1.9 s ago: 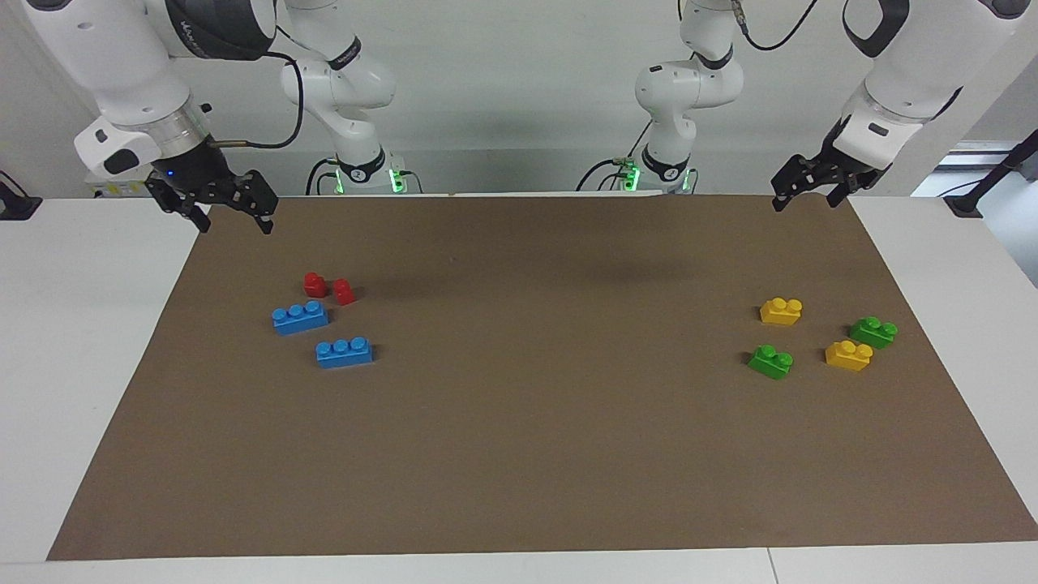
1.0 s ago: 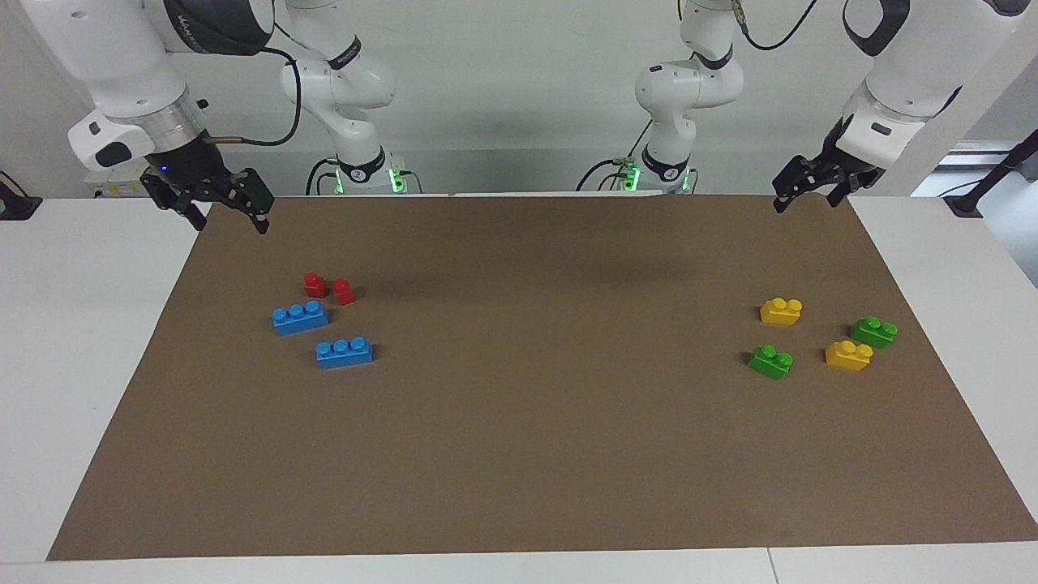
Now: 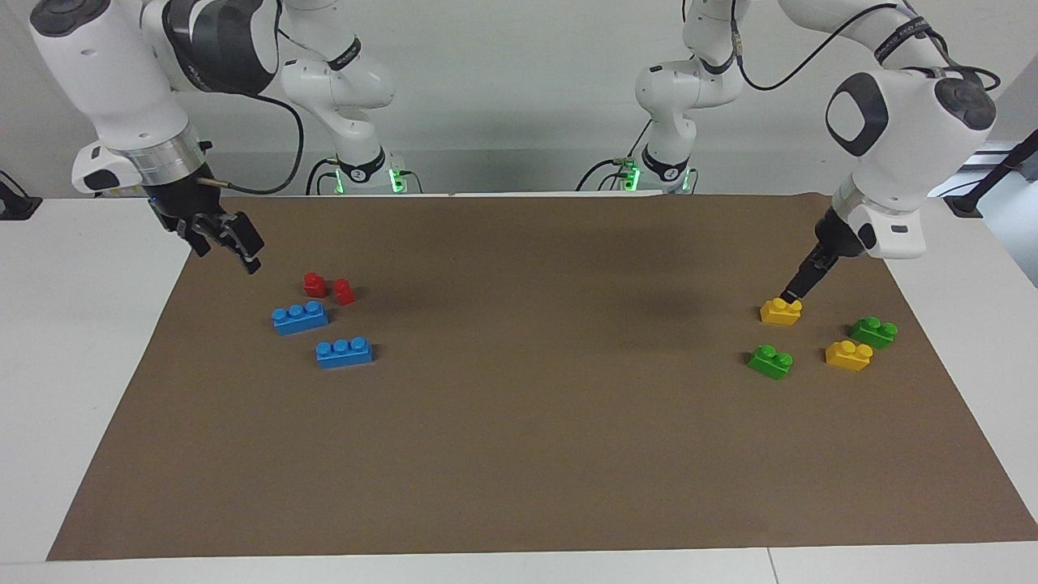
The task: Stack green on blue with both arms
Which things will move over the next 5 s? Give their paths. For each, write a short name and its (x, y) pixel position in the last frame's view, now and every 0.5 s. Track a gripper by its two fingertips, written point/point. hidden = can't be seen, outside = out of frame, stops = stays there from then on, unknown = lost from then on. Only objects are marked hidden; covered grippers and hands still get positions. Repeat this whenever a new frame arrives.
blue toy brick: (344, 352) (344, 352) (344, 352) (344, 352) (344, 352) (344, 352) (344, 352) (344, 352) (344, 352) (357, 350) (387, 345)
green toy brick: (770, 362) (770, 362) (770, 362) (770, 362) (770, 362) (770, 362) (769, 360) (769, 332) (750, 304) (703, 287) (670, 280)
robot's left gripper: (790, 299)/(811, 270) (796, 352)/(806, 317) (791, 371)/(798, 334) (781, 379)/(789, 343) (780, 383)/(787, 348) (780, 383)/(786, 352) (780, 377)/(783, 364) (784, 363)/(787, 350) (773, 314)/(772, 299) (706, 300)/(702, 285) (644, 284)/(641, 270)
robot's right gripper: (208, 254)/(254, 271) (262, 285)/(273, 323) (282, 305)/(276, 348) (302, 315)/(297, 357) (310, 328)/(308, 369) (325, 340)/(323, 381) (328, 342)/(327, 381) (328, 342)/(329, 380) (333, 347)/(332, 376) (326, 349)/(325, 374) (328, 355)/(327, 369)

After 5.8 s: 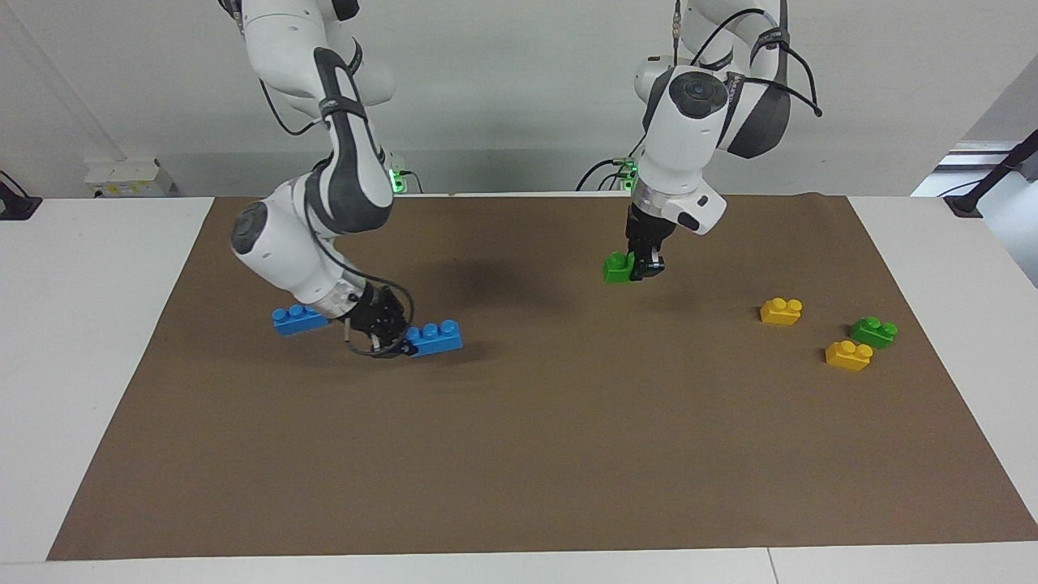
blue toy brick: (433, 337) (509, 327) (538, 325) (546, 327) stops
green toy brick: (620, 268) (619, 269) (605, 273) (585, 285) (571, 300) (562, 310) (552, 314) (550, 316) stops
robot's left gripper: (637, 279)/(632, 265) (637, 279)/(632, 265) (620, 286)/(613, 273) (601, 293)/(595, 280) (587, 310)/(581, 297) (575, 323)/(569, 311) (568, 325)/(563, 313) (565, 326)/(561, 314) (566, 327)/(562, 315) (565, 329)/(561, 317) (567, 347)/(561, 320)
robot's right gripper: (413, 338)/(414, 353) (499, 323)/(499, 337) (523, 322)/(523, 336) (529, 321)/(528, 334) (528, 325)/(527, 339) stops

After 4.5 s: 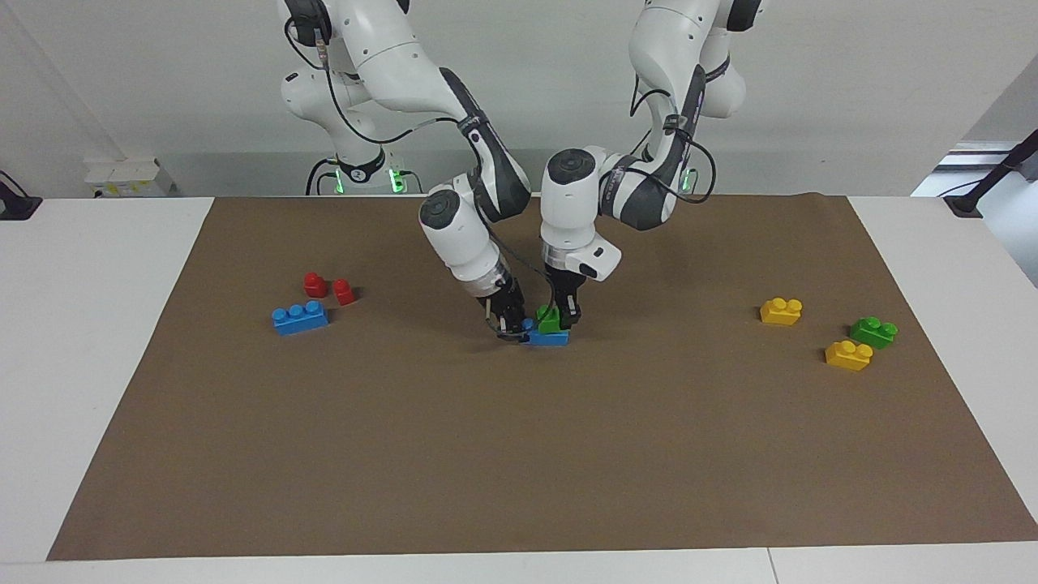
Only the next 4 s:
robot's left gripper: (565, 329)/(561, 317) (567, 347)/(561, 320) (590, 347)/(582, 313) (632, 334)/(623, 298) (697, 326)/(700, 288) (740, 315)/(768, 285) (778, 282)/(824, 268) (772, 242)/(821, 234) (770, 224)/(823, 222)
robot's right gripper: (527, 328)/(526, 341) (525, 329)/(524, 343) (514, 327)/(510, 358) (488, 330)/(484, 367) (401, 318)/(413, 353) (314, 289)/(351, 308) (269, 225)/(324, 227) (246, 216)/(304, 217) (199, 216)/(256, 221)

